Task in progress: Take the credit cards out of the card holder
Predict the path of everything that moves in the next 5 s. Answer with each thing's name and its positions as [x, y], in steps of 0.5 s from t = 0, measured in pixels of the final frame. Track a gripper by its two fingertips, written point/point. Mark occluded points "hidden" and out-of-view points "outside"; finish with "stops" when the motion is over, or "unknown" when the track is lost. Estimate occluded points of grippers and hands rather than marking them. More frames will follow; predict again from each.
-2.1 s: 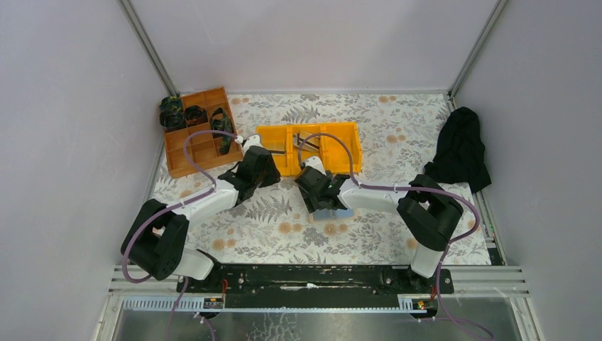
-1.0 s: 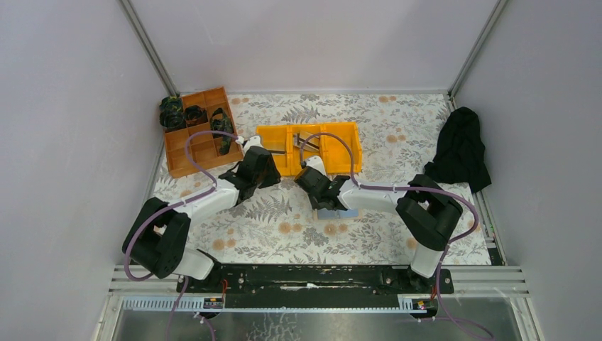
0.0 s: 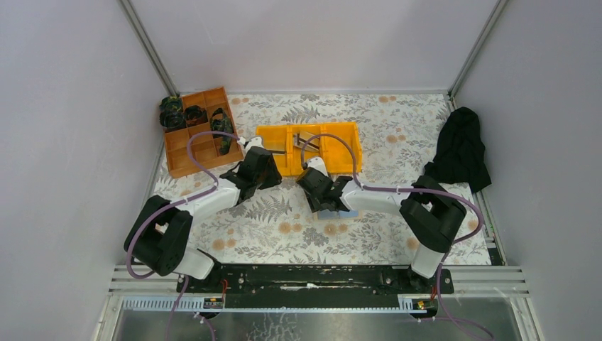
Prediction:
robot's left gripper: [272, 179]/[281, 176] [272, 181]/[282, 178] [273, 181]/[282, 179] [274, 182]/[283, 179] [294, 188]/[301, 186] [326, 198]/[330, 198] [326, 208]/[329, 207] [335, 212]/[339, 211] [341, 210]/[345, 209] [348, 214]/[351, 214] [328, 197]/[332, 197]
robot's right gripper: [315, 203]/[327, 197] [322, 200]/[322, 200] [323, 198]/[323, 198] [323, 198]/[323, 198] [330, 204]/[330, 204] [332, 203]/[332, 203] [336, 204]/[336, 204] [333, 203]/[343, 200] [353, 196]/[366, 195] [362, 198]/[362, 198] [346, 207]/[346, 207]

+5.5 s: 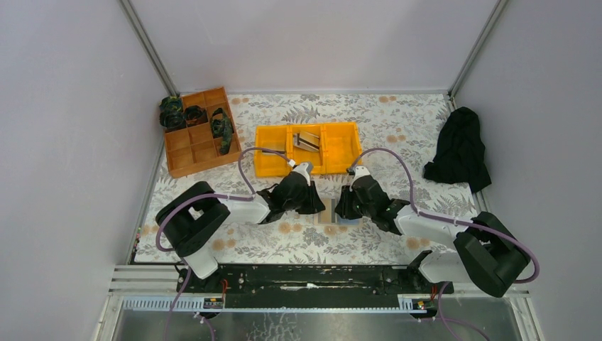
robot's left gripper: [321, 207]/[324, 207] [318, 208]/[325, 207] [319, 209]/[328, 208] [329, 213]/[336, 212] [321, 206]/[329, 206] [318, 207]/[326, 207] [317, 208]/[325, 208] [323, 210]/[330, 209] [324, 211]/[331, 211] [325, 211]/[332, 211] [330, 207]/[337, 207]

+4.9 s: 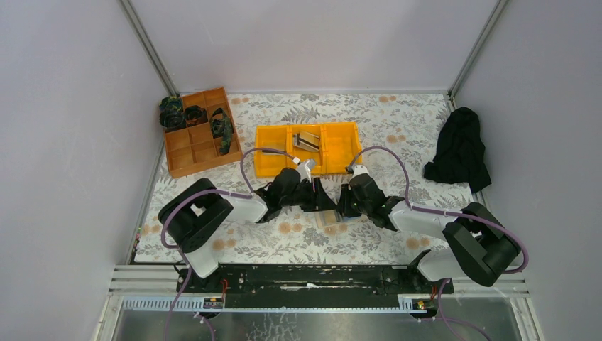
robot's left gripper: [330, 207]/[337, 207] [325, 207]/[334, 206] [320, 211]/[329, 210] [320, 213]/[328, 212] [318, 209]/[326, 207] [317, 205]/[327, 204] [316, 208]/[331, 204] [320, 209]/[329, 206] [317, 209]/[328, 206] [321, 208]/[332, 206] [323, 208]/[334, 206]
robot's right gripper: [337, 208]/[340, 207] [337, 208]/[340, 207] [343, 205]/[346, 205] [359, 201]/[362, 201] [356, 203]/[358, 204] [352, 200]/[355, 200] [337, 201]/[342, 201] stops

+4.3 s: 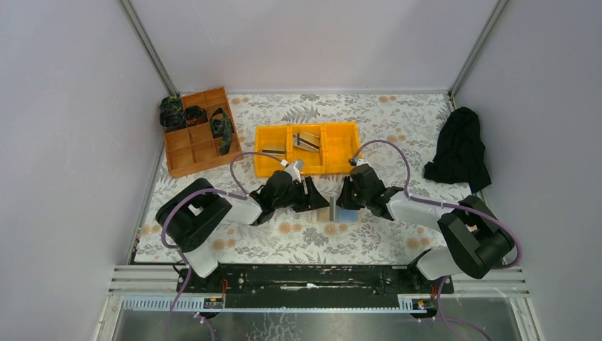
robot's left gripper: [319, 207]/[330, 204] [321, 208]/[332, 206] [326, 205]/[336, 202] [318, 205]/[331, 203] [320, 207]/[334, 206] [323, 205]/[336, 204] [325, 205]/[338, 204] [332, 199]/[345, 198] [334, 200]/[346, 199] [336, 202]/[348, 201] [339, 203]/[351, 202]
robot's right gripper: [337, 202]/[337, 202] [338, 204]/[338, 204] [338, 204]/[338, 204] [337, 204]/[338, 204] [337, 204]/[338, 204] [337, 204]/[338, 204] [337, 204]/[338, 204] [337, 201]/[341, 201] [340, 204]/[347, 204] [342, 207]/[349, 206] [345, 209]/[353, 208]

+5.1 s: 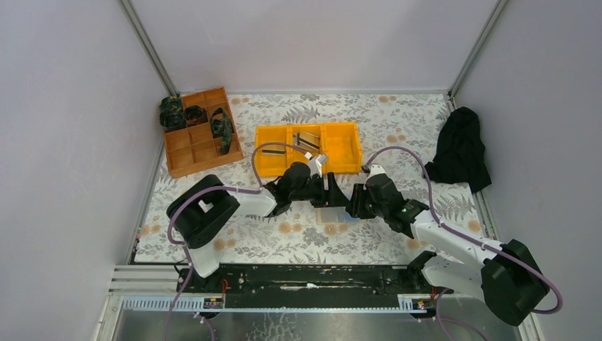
robot's left gripper: [339, 203]/[350, 202] [333, 201]/[346, 201] [330, 199]/[343, 198] [328, 199]/[341, 198] [328, 205]/[328, 205] [328, 207]/[328, 207] [327, 208]/[327, 208] [328, 208]/[328, 208] [330, 208]/[330, 208] [335, 209]/[335, 209] [336, 209]/[336, 209]
robot's right gripper: [345, 209]/[353, 208] [343, 209]/[351, 208] [354, 200]/[363, 200] [355, 197]/[363, 197] [350, 203]/[357, 203] [353, 201]/[362, 202] [351, 203]/[359, 203] [351, 200]/[359, 200] [351, 202]/[359, 202] stops

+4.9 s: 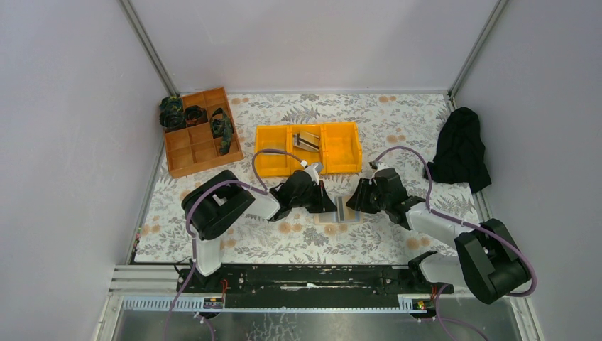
robot's right gripper: [347, 203]/[354, 204] [346, 202]/[353, 203] [343, 204]/[349, 204] [335, 204]/[341, 203] stops

